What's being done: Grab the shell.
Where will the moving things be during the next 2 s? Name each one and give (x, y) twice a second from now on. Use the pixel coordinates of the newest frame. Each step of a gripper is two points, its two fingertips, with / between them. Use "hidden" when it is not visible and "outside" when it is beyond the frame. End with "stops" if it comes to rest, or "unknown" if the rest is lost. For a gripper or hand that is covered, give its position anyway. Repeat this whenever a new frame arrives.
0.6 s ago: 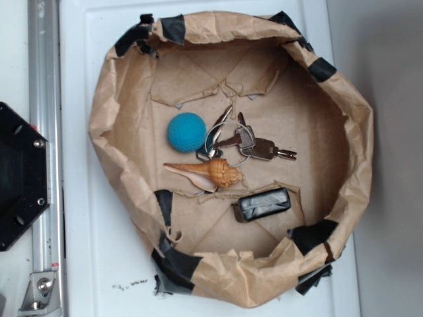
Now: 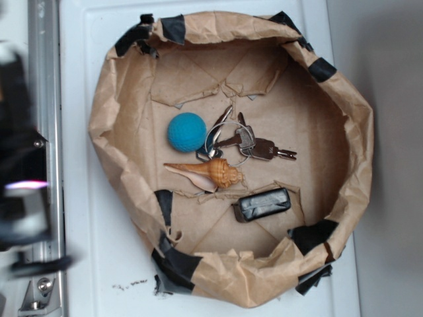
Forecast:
black robot gripper: outside (168, 99)/(221, 89) (171, 144)/(221, 162) (187, 160)/(239, 171) (196, 170)/(250, 177)

